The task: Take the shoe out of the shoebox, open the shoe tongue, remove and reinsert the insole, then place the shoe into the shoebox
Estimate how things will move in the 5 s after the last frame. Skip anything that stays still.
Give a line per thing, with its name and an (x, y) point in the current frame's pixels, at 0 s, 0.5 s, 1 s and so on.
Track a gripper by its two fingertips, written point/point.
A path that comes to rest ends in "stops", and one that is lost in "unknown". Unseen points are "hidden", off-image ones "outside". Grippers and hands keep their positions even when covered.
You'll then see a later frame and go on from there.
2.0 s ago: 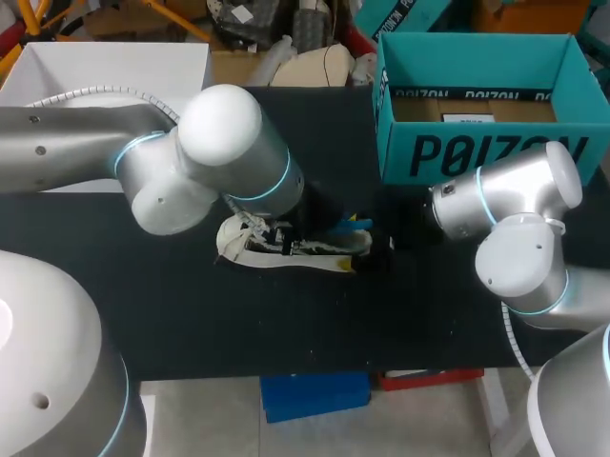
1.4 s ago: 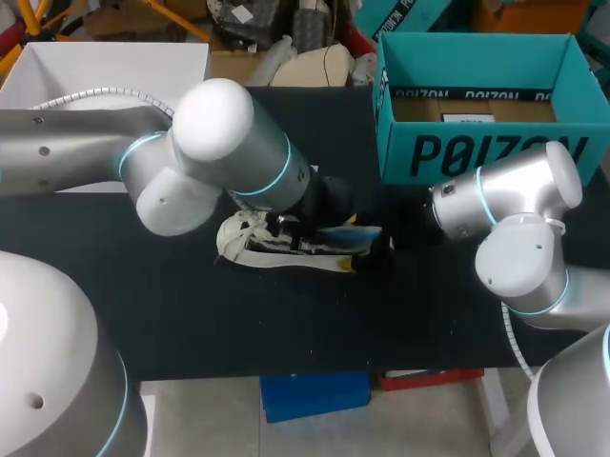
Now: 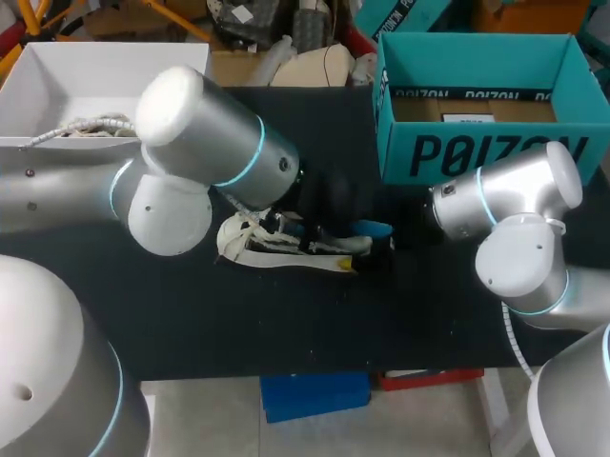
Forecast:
blue and white insole: (330, 230) (373, 208) (386, 195) (372, 203) (336, 184) (339, 147) (349, 122) stops
robot's left gripper: (358, 228)/(357, 231) (405, 191)/(404, 196) (407, 179)/(406, 183) (389, 180)/(389, 184) (339, 157)/(339, 160) (329, 105)/(329, 108) (349, 75)/(348, 77) (341, 76)/(340, 79) stops
robot's right gripper: (338, 265)/(342, 234) (338, 265)/(342, 234) (338, 265)/(342, 234) (338, 265)/(342, 234) (338, 265)/(342, 234) (338, 265)/(342, 234) (338, 265)/(342, 234) (338, 266)/(342, 234) (344, 265)/(349, 229) (356, 261)/(359, 224) (355, 253)/(356, 216)

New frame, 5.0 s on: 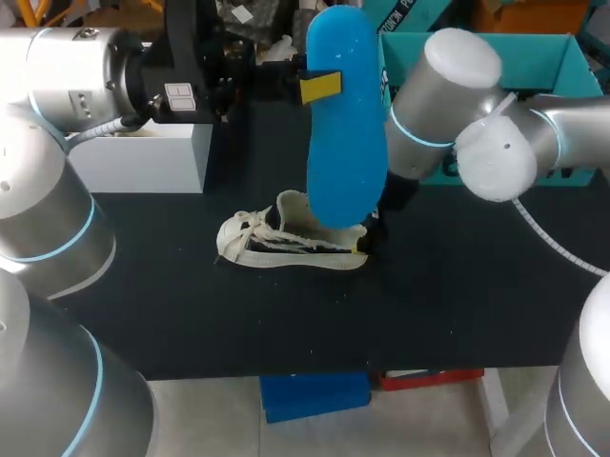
robot's right gripper: (355, 253)/(356, 216) (350, 255)/(351, 217) (346, 254)/(346, 217) (341, 249)/(342, 212) (345, 245)/(346, 208) (350, 248)/(353, 211) (353, 257)/(356, 220) (357, 259)/(359, 223) (363, 260)/(366, 224) (361, 244)/(363, 207) (334, 234)/(335, 195)

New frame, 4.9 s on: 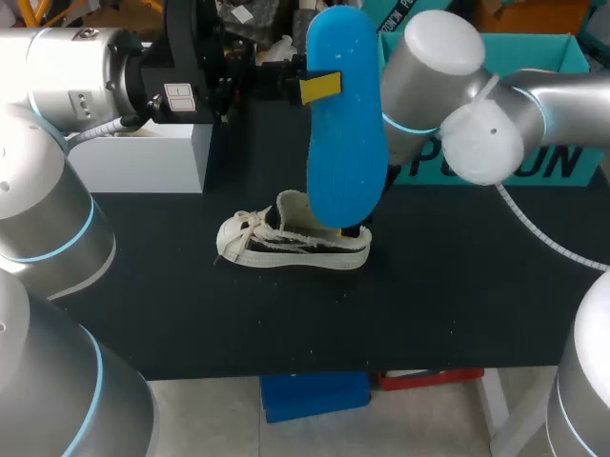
black and white canvas sneaker: (294, 235) (294, 235) (294, 235) (294, 235) (305, 225) (330, 201) (342, 178) (327, 167) (309, 177) (310, 195) (312, 212)
robot's right gripper: (341, 237)/(342, 198) (320, 229)/(320, 192) (311, 232)/(313, 196) (313, 224)/(315, 209) (314, 217)/(314, 216) (339, 196)/(339, 196) (353, 161)/(354, 161) (343, 156)/(344, 156) (326, 166)/(327, 166) (316, 185)/(316, 185) (319, 213)/(320, 213)

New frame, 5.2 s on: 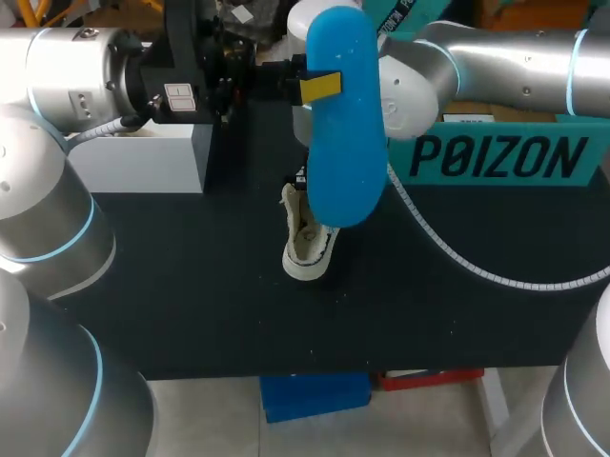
blue and white insole: (346, 119) (346, 119) (346, 119) (346, 119) (346, 119) (346, 119) (349, 135) (351, 151) (354, 168) (354, 172) (352, 189)
robot's left gripper: (340, 77)/(339, 80) (340, 77)/(339, 80) (340, 77)/(339, 80) (340, 77)/(339, 80) (340, 77)/(339, 80) (340, 77)/(339, 80) (340, 77)/(339, 80) (340, 77)/(339, 80) (354, 147)/(354, 152) (359, 159)/(358, 164) (360, 184)/(359, 189)
robot's right gripper: (325, 222)/(326, 222) (332, 226)/(338, 227) (309, 191)/(348, 204) (321, 181)/(361, 203) (332, 162)/(364, 189) (346, 147)/(362, 182) (358, 144)/(362, 181) stops

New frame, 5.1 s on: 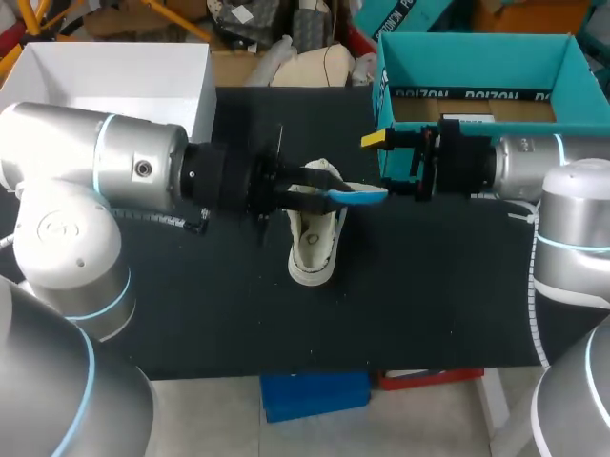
blue and white insole: (352, 193) (344, 212) (345, 212) (340, 211) (334, 204) (329, 198) stops
robot's left gripper: (355, 192)/(355, 197) (346, 221)/(346, 226) (348, 220)/(347, 225) (336, 238)/(336, 241) (329, 236)/(329, 238) (327, 228)/(326, 230) stops
robot's right gripper: (360, 145)/(359, 181) (360, 145)/(359, 181) (360, 145)/(359, 181) (360, 145)/(359, 181) (360, 145)/(359, 181) (360, 145)/(359, 181) (355, 154)/(355, 190) (324, 176)/(324, 195) (326, 176)/(326, 191) (323, 181)/(324, 195) (322, 189)/(323, 195)

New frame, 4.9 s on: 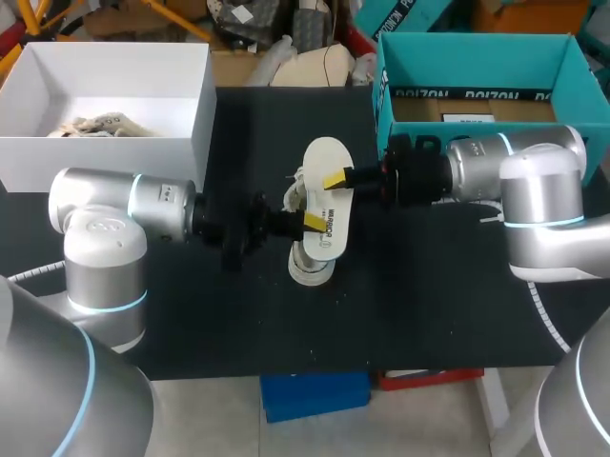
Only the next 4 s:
robot's left gripper: (325, 229)/(325, 231) (325, 229)/(325, 231) (306, 210)/(294, 225) (306, 188)/(274, 215) (316, 192)/(273, 218) (349, 188)/(299, 208) (353, 198)/(298, 211) (346, 206)/(291, 214) (356, 194)/(300, 201)

